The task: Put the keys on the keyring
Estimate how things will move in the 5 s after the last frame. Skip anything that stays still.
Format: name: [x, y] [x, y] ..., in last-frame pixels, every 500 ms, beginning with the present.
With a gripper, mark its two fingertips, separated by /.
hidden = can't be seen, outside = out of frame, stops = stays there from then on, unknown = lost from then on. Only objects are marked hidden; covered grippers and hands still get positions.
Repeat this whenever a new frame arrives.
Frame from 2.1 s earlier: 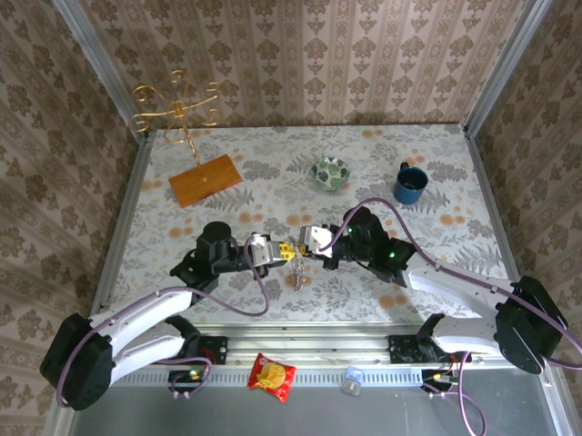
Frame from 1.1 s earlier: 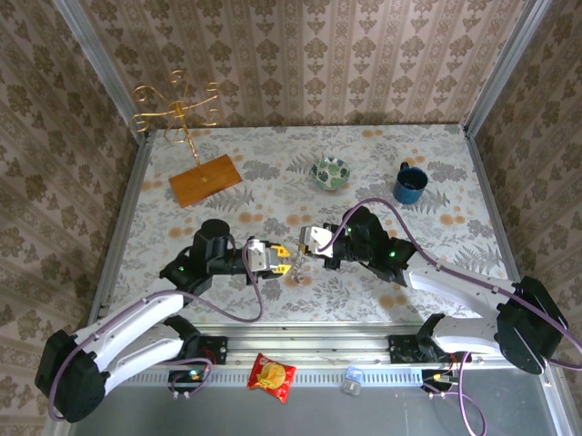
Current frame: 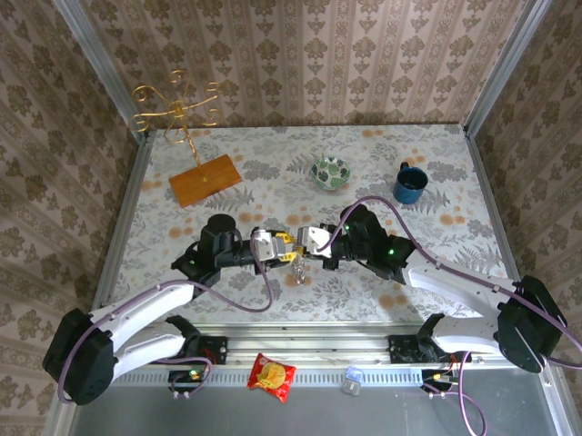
large metal keyring: [298, 262] [296, 264] [283, 251] [286, 235] [276, 223] [277, 226] [272, 233] [266, 240] [274, 247] stops
robot's left gripper: [294, 242]/[296, 253] [296, 250]/[296, 251] [281, 235]/[281, 235] [280, 211]/[280, 211] [277, 207]/[277, 207] [273, 213]/[273, 213] [269, 220]/[270, 220] [272, 224]/[272, 223] [273, 227]/[273, 227] [266, 227]/[275, 217] [242, 216]/[255, 218]
robot's right gripper: [298, 249]/[298, 248] [297, 252]/[297, 251] [307, 243]/[308, 236] [276, 265]/[276, 264] [290, 240]/[292, 237] [286, 238]/[288, 234] [275, 239]/[278, 233] [275, 233]/[279, 226] [273, 230]/[276, 226] [274, 229]/[275, 229] [279, 232]/[279, 231]

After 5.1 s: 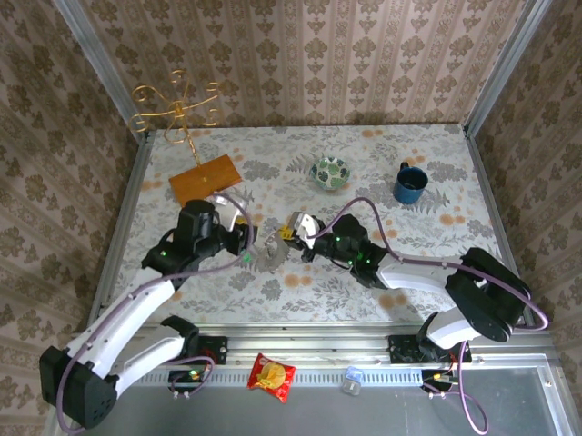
large metal keyring: [271, 250] [283, 252] [285, 257] [288, 259] [290, 259] [291, 260] [291, 260] [292, 261] [290, 257] [263, 247] [204, 235]
robot's left gripper: [243, 220]/[256, 227] [272, 236]/[275, 246] [280, 238]/[282, 246] [284, 246]/[285, 246] [287, 244]/[287, 245] [288, 245]/[288, 245] [288, 245]/[289, 246] [289, 244]/[289, 246] [289, 244]/[289, 245] [250, 220]/[251, 220] [180, 214]/[180, 214]
robot's right gripper: [281, 232]/[281, 231] [285, 241]/[285, 241] [286, 245]/[286, 244] [287, 246]/[287, 245] [294, 249]/[296, 238] [292, 246]/[293, 241] [293, 246]/[293, 245] [293, 246]/[293, 246] [293, 246]/[294, 241] [302, 224]/[310, 213] [260, 236]/[270, 230]

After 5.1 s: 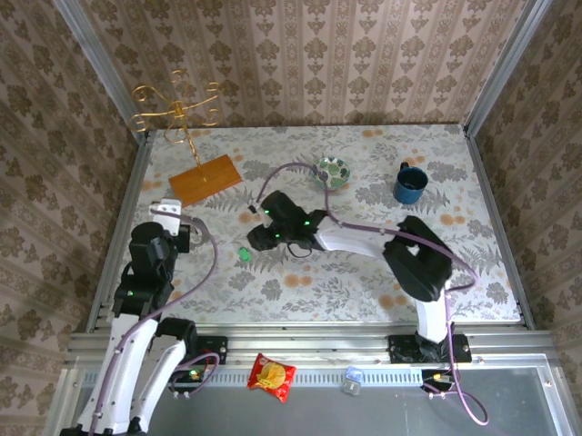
large metal keyring: [192, 233] [183, 236] [195, 237] [211, 238] [219, 231] [205, 228] stops
key with green tag: [244, 253] hidden hidden [264, 256] [264, 256] [264, 256] [264, 256] [264, 256] [264, 256] [262, 259] [260, 262]
robot's left gripper: [171, 215]/[172, 215] [163, 224]/[163, 224] [163, 224]/[164, 224] [193, 221]/[194, 221] [199, 215]/[199, 215] [182, 213]/[183, 213] stops
robot's right gripper: [252, 239]/[262, 233] [238, 256]/[247, 246] [250, 257]/[255, 251] [295, 264]/[299, 260] [289, 261]/[298, 254] [262, 248]/[274, 248] [263, 248]/[274, 253] [260, 244]/[269, 249] [260, 246]/[269, 251] [258, 249]/[268, 254] [260, 252]/[262, 253]

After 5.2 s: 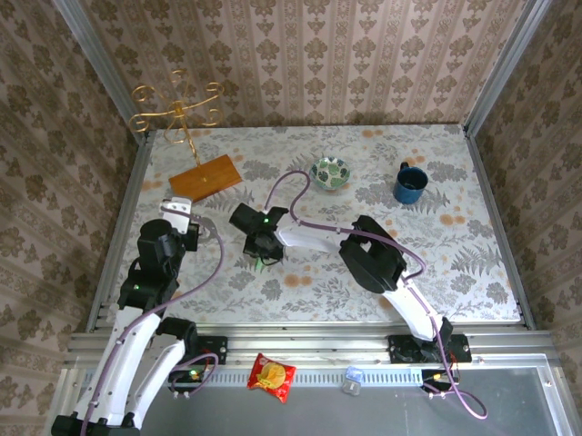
large metal keyring: [202, 230] [222, 234] [262, 247] [274, 252] stops
key with green tag: [259, 263] [300, 267] [322, 267] [330, 265] [335, 264] [334, 265] [331, 266] stops
robot's left gripper: [182, 213]/[182, 213] [205, 212]/[206, 213] [255, 227]/[255, 227] [263, 232]/[263, 232] stops
robot's right gripper: [262, 253]/[262, 253] [298, 255]/[298, 255] [320, 259]/[320, 258] [324, 260]/[331, 258] [327, 257]/[335, 256] [330, 261]/[343, 258] [314, 278]/[324, 274] [325, 259]/[336, 258] [323, 260]/[331, 257] stops

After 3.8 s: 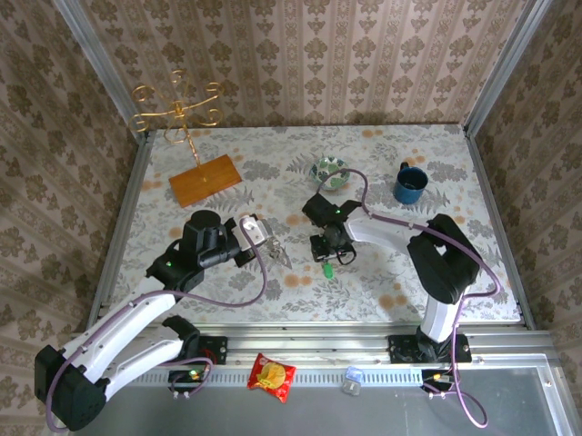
key with green tag: [327, 268] [327, 268] [327, 268] [327, 266] [318, 253] [294, 242] [287, 244] stops
robot's left gripper: [268, 231]/[268, 232] [268, 231]/[268, 232] [267, 231]/[267, 231] [267, 231]/[267, 231] [268, 231]/[268, 232] [275, 238]/[275, 238] [277, 240]/[277, 241] stops
robot's right gripper: [321, 258]/[331, 255] [325, 261]/[330, 260] [325, 260]/[329, 259] [328, 261]/[329, 260] [318, 241]/[319, 241] [293, 238]/[293, 238] [286, 241]/[286, 240] stops

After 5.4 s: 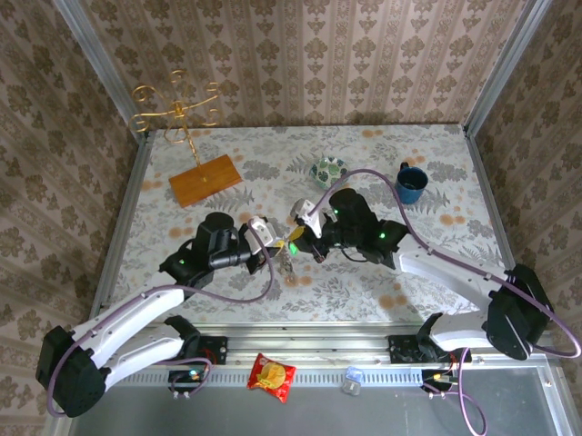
robot's right gripper: [291, 239]/[291, 238] [291, 238]/[292, 238] [290, 238]/[290, 238] [291, 236]/[291, 236] [291, 232]/[291, 232] [301, 243]/[303, 235] [294, 244]/[295, 236] [292, 245]/[293, 238] [291, 241]/[291, 240] [289, 247]/[290, 242] [298, 242]/[299, 236]

